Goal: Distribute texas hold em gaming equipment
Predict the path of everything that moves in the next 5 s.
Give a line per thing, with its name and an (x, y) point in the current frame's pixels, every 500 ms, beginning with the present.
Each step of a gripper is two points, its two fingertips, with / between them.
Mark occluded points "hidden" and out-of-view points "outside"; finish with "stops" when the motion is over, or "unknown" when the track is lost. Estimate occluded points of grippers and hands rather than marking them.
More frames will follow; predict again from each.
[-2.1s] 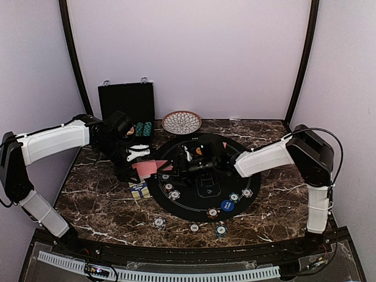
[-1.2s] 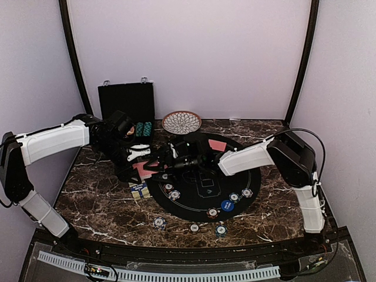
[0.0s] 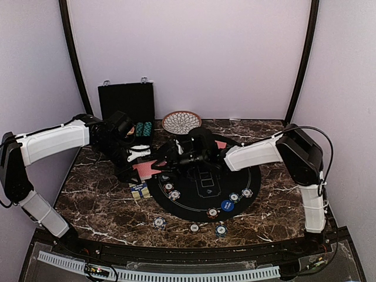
red-backed playing card: (147, 169) (147, 168) (150, 166) (180, 168) (191, 177) (202, 187) (213, 196) stops
right gripper: (151, 167)/(152, 169) (152, 167)/(154, 169) (157, 166)/(158, 168) (188, 167)/(189, 169) (200, 174)/(202, 177) (212, 181)/(215, 186) (223, 189)/(227, 195) (201, 170)/(212, 179) (158, 165)/(167, 177) (144, 167)/(151, 179) (139, 167)/(147, 179)

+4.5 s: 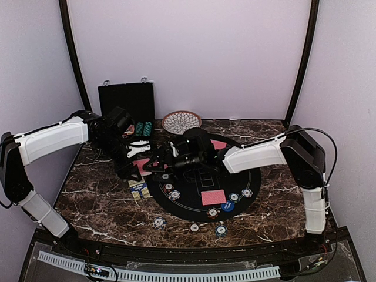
red-backed playing card: (142, 166) (143, 166) (143, 167) (144, 167) (146, 167) (148, 166) (153, 163) (161, 157) (164, 154) (163, 159) (163, 162)
right gripper: (143, 167)/(150, 179) (139, 167)/(147, 179) (137, 167)/(145, 179) (142, 167)/(147, 173) (147, 167)/(149, 170) (151, 166)/(152, 168) (157, 163)/(159, 165) (166, 156)/(167, 158) (167, 152)/(168, 154) (165, 154)/(166, 156) (167, 157)/(169, 160)

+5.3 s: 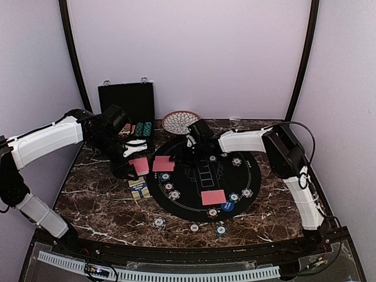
right gripper: (169, 159)/(173, 162) (165, 161)/(172, 165) (163, 160)/(173, 166) (164, 157)/(174, 165) (150, 162)/(160, 171) (138, 165)/(148, 176) (132, 165)/(142, 177) (135, 165)/(143, 176) (136, 165)/(145, 175) (138, 163)/(145, 172) (143, 162)/(146, 165)

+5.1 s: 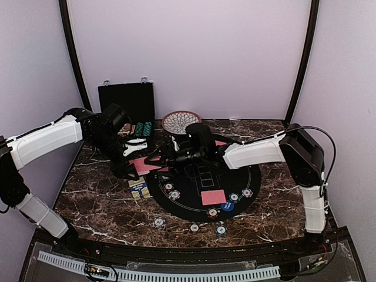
red-backed playing card: (145, 164) (147, 164) (147, 162) (172, 146) (196, 133) (204, 136) (211, 139) (217, 142) (216, 143) stops
right gripper: (145, 162)/(146, 164) (148, 161)/(149, 163) (153, 160)/(154, 162) (178, 144)/(179, 146) (202, 131)/(203, 133) (209, 134)/(210, 136) (215, 137)/(217, 139) (217, 140)/(220, 143) (205, 142)/(211, 148) (193, 144)/(203, 152) (160, 163)/(171, 171)

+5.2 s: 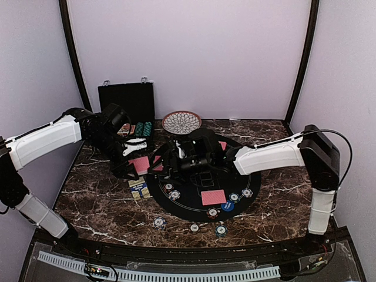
red-backed playing card: (139, 164) (139, 164) (139, 164) (139, 164) (142, 164) (145, 164) (146, 163) (147, 162) (172, 168) (199, 179) (212, 191)
right gripper: (147, 170)/(159, 179) (140, 167)/(152, 178) (135, 165)/(146, 177) (135, 164)/(145, 176) (140, 163)/(145, 169) (145, 162)/(146, 164) (149, 162)/(150, 164) (153, 162)/(154, 164) (178, 167)/(179, 169) (204, 176)/(205, 178) (217, 188)/(218, 190)

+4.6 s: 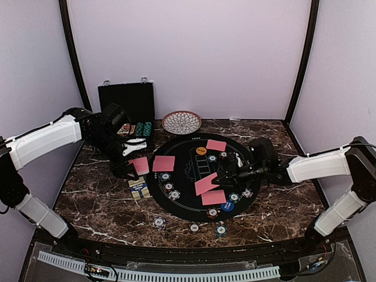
red-backed playing card: (207, 184) (214, 193) (216, 197) (216, 198) (216, 198) (215, 200) stops
right gripper: (211, 181)/(213, 183) (219, 190)/(220, 192) (223, 193)/(226, 196) (217, 180)/(225, 184) (207, 182)/(214, 186) (207, 187)/(214, 190) (205, 181)/(213, 184) (200, 163)/(207, 169) (200, 157)/(207, 162) (200, 153)/(208, 158) (201, 150)/(209, 154)

